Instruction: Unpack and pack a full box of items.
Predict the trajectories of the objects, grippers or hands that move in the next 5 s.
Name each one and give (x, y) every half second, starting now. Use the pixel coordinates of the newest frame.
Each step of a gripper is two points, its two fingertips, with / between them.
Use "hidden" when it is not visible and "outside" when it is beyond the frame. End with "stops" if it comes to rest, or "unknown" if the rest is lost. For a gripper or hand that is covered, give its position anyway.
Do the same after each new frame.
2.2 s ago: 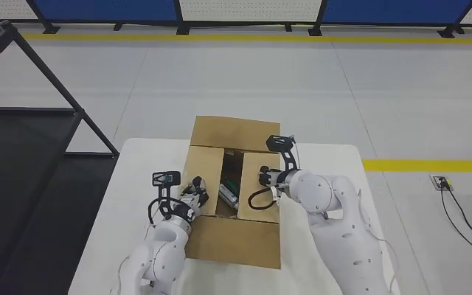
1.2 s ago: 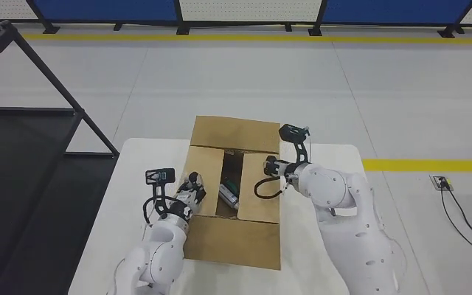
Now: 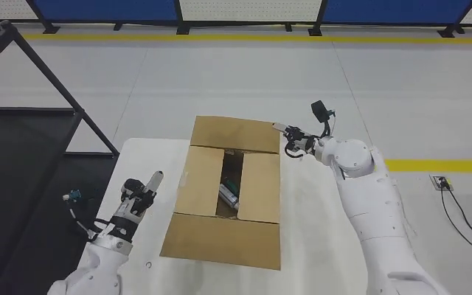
robot's left gripper: (136, 183)/(162, 173) (124, 215)/(133, 206) (141, 233)/(157, 225) (157, 245)/(159, 236) (163, 236)/(155, 222) (166, 237)/(160, 224) (168, 208)/(159, 187) (171, 196)/(171, 176) (180, 179)/(184, 157) (180, 177)/(187, 155) (184, 171)/(191, 146)
robot's right gripper: (273, 124)/(292, 142) (270, 122)/(284, 140) (267, 124)/(280, 142) (272, 117)/(280, 134) (269, 115)/(275, 128) (261, 122)/(270, 132) (254, 127)/(267, 139) (251, 128)/(264, 143) (251, 135)/(264, 161) (249, 138)/(259, 170) (247, 144)/(256, 171)

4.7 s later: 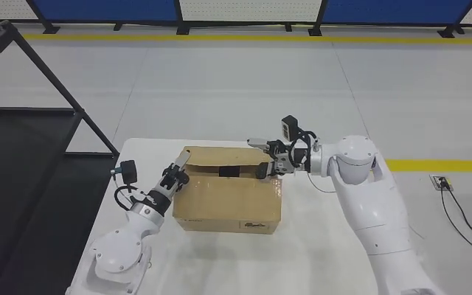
robot's left gripper: (181, 174)/(188, 151) (184, 171)/(191, 145) (185, 171)/(192, 145) (184, 169)/(190, 142) (142, 180)/(135, 154) (121, 203)/(109, 178) (103, 203)/(135, 190) (113, 198)/(159, 200) (123, 196)/(168, 206) (132, 194)/(175, 206) (143, 188)/(183, 202)
robot's right gripper: (248, 140)/(257, 173) (254, 141)/(255, 169) (259, 130)/(260, 165) (258, 142)/(261, 173) (259, 144)/(261, 172) (253, 147)/(258, 174) (255, 149)/(259, 176) (254, 153)/(259, 179) (259, 148)/(259, 176) (261, 143)/(258, 173) (261, 142)/(258, 173)

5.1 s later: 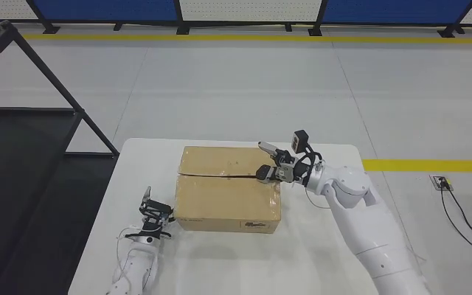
robot's left gripper: (144, 186)/(184, 200) (126, 184)/(169, 189) (91, 178)/(144, 173) (83, 173)/(140, 165) (87, 163)/(147, 156) (100, 155)/(161, 152) (128, 152)/(186, 157) (149, 153)/(203, 164) (128, 157)/(187, 161) (92, 202)/(147, 203) (113, 207)/(158, 220)

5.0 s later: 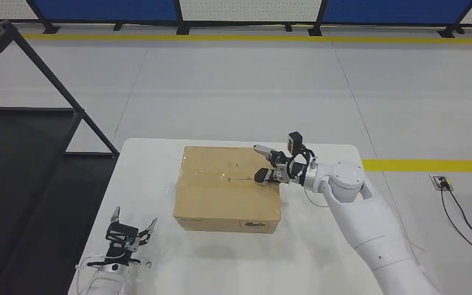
robot's left gripper: (113, 207)/(158, 220) (133, 192)/(171, 210) (146, 178)/(181, 198) (117, 178)/(160, 188) (104, 192)/(151, 201) (106, 201)/(150, 204) (123, 194)/(166, 205) (149, 181)/(183, 203) (138, 172)/(177, 187) (119, 174)/(160, 187) (93, 184)/(138, 195)
robot's right gripper: (255, 145)/(257, 177) (253, 145)/(255, 176) (251, 144)/(254, 176) (248, 144)/(252, 176) (248, 143)/(252, 176) (249, 144)/(253, 176) (248, 145)/(252, 177) (248, 144)/(252, 176) (246, 144)/(251, 176) stops

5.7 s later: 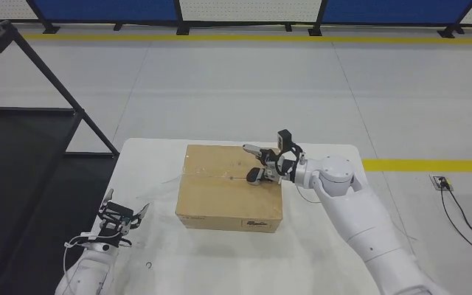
robot's left gripper: (106, 189)/(150, 205) (124, 186)/(159, 204) (143, 176)/(173, 195) (114, 179)/(153, 187) (105, 170)/(149, 174) (98, 163)/(146, 165) (108, 158)/(152, 164) (98, 153)/(150, 154) (117, 143)/(169, 149) (155, 141)/(198, 154) (180, 139)/(215, 156)
robot's right gripper: (245, 144)/(249, 176) (243, 145)/(249, 177) (245, 145)/(250, 177) (244, 144)/(249, 176) (242, 143)/(248, 175) (243, 144)/(248, 176) (246, 144)/(250, 176) (247, 145)/(251, 176) (246, 145)/(251, 177) (248, 146)/(252, 178) (256, 147)/(259, 179)

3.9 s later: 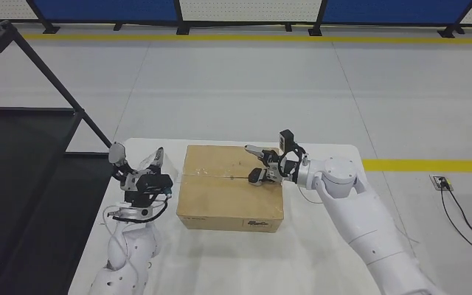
robot's left gripper: (110, 145)/(163, 149) (147, 142)/(193, 153) (175, 139)/(213, 156) (194, 140)/(225, 159) (198, 140)/(230, 158) (115, 139)/(172, 148) (79, 172)/(135, 193) (107, 168)/(156, 195) (116, 143)/(164, 165) (152, 140)/(189, 171) (168, 143)/(199, 179)
robot's right gripper: (247, 145)/(251, 177) (247, 146)/(252, 178) (254, 147)/(257, 178) (257, 150)/(261, 183) (258, 151)/(261, 184) (255, 151)/(260, 183) (246, 151)/(255, 181) (240, 148)/(250, 179) (238, 149)/(248, 180) (240, 154)/(250, 184) (240, 162)/(251, 192)

